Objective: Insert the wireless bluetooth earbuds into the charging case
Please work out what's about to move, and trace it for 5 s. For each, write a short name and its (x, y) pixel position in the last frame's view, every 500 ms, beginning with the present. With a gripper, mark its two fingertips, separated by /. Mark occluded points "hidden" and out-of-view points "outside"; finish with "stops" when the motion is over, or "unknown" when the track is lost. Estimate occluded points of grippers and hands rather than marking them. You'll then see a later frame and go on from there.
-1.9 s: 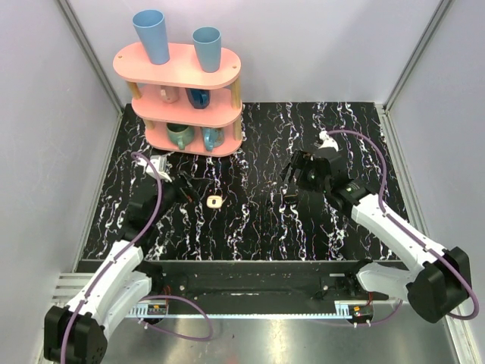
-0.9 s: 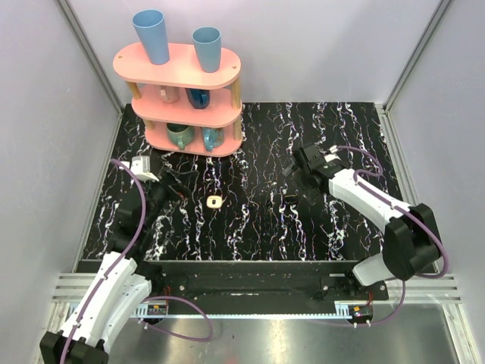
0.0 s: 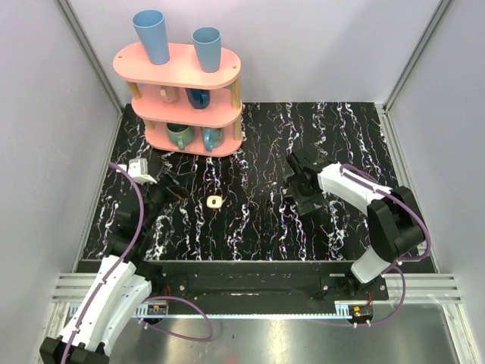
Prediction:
black charging case: (290, 199) (290, 199) (290, 199) (290, 199) (290, 199) (291, 199) (289, 195) (285, 188) (282, 181) (278, 175) (270, 172)
left gripper: (194, 172)/(186, 197) (193, 173)/(186, 197) (193, 173)/(186, 197) (193, 173)/(186, 198) (192, 174)/(186, 198) (195, 174)/(188, 198) (199, 167)/(191, 192) (204, 156)/(194, 180) (218, 173)/(207, 196) (232, 185)/(223, 205) (238, 181)/(241, 196)
right gripper: (284, 193)/(301, 215) (286, 194)/(300, 215) (287, 194)/(298, 212) (288, 195)/(297, 209) (288, 195)/(294, 206) (288, 196)/(293, 205) (287, 192)/(291, 201) (283, 185)/(288, 194) (280, 177)/(285, 186) (276, 170)/(281, 180) (269, 166)/(273, 177)

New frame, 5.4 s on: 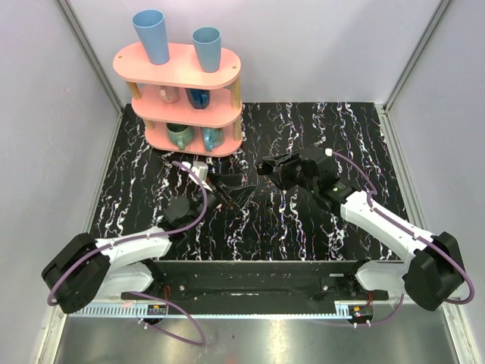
left gripper: (243, 177)/(256, 187) (249, 177)/(261, 185) (255, 176)/(264, 183) (258, 174)/(266, 181) (259, 173)/(267, 179) (260, 171)/(268, 177) stops

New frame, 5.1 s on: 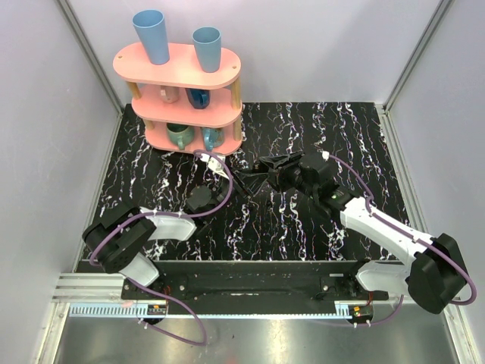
black charging case: (260, 168) (259, 168) (259, 168) (259, 168) (259, 167) (256, 166) (252, 172) (251, 180) stops
left gripper: (261, 170)/(268, 174) (260, 170)/(267, 174) (260, 170)/(266, 174) (259, 170)/(264, 173) (258, 168)/(263, 171) (255, 167)/(258, 170) (250, 174)/(253, 177) (249, 182)/(252, 186) stops
right gripper: (258, 159)/(264, 174) (258, 160)/(264, 174) (258, 160)/(264, 174) (258, 160)/(264, 175) (261, 158)/(266, 176) (267, 154)/(274, 172) (267, 162)/(277, 172) (260, 181)/(266, 185) (255, 183)/(261, 188) stops

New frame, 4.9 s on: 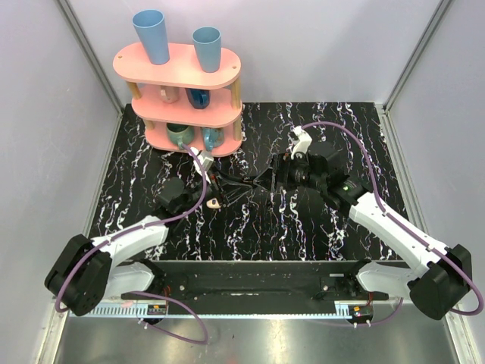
black charging case: (250, 181) (252, 184) (246, 185) (234, 188) (229, 190) stops
left gripper: (249, 183)/(252, 187) (250, 188)/(253, 193) (246, 190)/(248, 195) (234, 194)/(237, 199) (229, 196)/(231, 201) stops
right gripper: (253, 180)/(259, 185) (254, 177)/(260, 181) (257, 169)/(263, 175) (273, 179)/(281, 184) (271, 197)/(280, 200) (268, 199)/(274, 202) (266, 201)/(272, 204) stops

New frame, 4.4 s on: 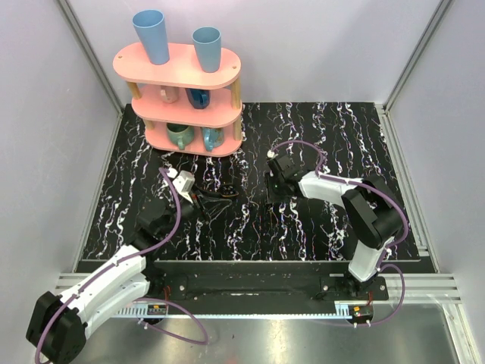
black charging case: (229, 191) (229, 190) (229, 189) (229, 187) (231, 184) (232, 181) (233, 182) (233, 184) (232, 183) (231, 183) (229, 180)
black earbud: (268, 203) (268, 203) (270, 200) (272, 184) (262, 172) (251, 170) (242, 174) (233, 178) (233, 179) stops
left gripper: (229, 196)/(231, 202) (229, 196)/(231, 201) (229, 195)/(232, 200) (230, 192)/(232, 197) (231, 189)/(234, 194) (233, 187)/(236, 191) (233, 188)/(237, 192) (234, 189)/(237, 193) (233, 189)/(236, 193) (232, 188)/(235, 193) (230, 187)/(233, 190)
right gripper: (267, 202)/(271, 203) (267, 203)/(270, 204) (269, 199)/(272, 200) (271, 183)/(273, 186) (262, 171)/(263, 174) (251, 168)/(252, 172) (241, 173)/(243, 176) (233, 176)/(234, 179) (232, 177)/(233, 180) stops

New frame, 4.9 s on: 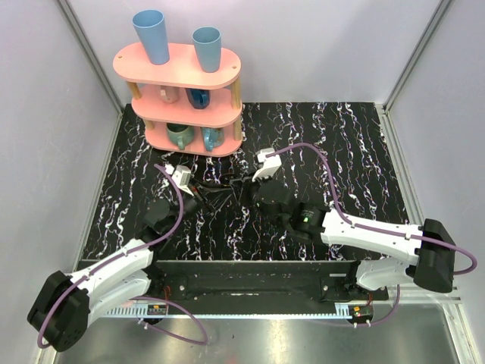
black charging case: (229, 180) (229, 180) (228, 181) (224, 185) (227, 190) stops
black earbud: (230, 181) (230, 180) (230, 181) (226, 186) (229, 191) stops
left gripper: (230, 187)/(233, 190) (230, 187)/(233, 190) (229, 187)/(232, 191) (225, 191)/(228, 195) (227, 196)/(230, 200) stops
right gripper: (230, 180)/(231, 183) (230, 179)/(232, 182) (234, 177)/(236, 181) (297, 160)/(300, 168) (338, 174)/(344, 181) (341, 184)/(347, 209) (343, 191)/(347, 220) (343, 196)/(346, 220) (344, 200)/(346, 219) (344, 202)/(346, 216) (345, 202)/(348, 212)

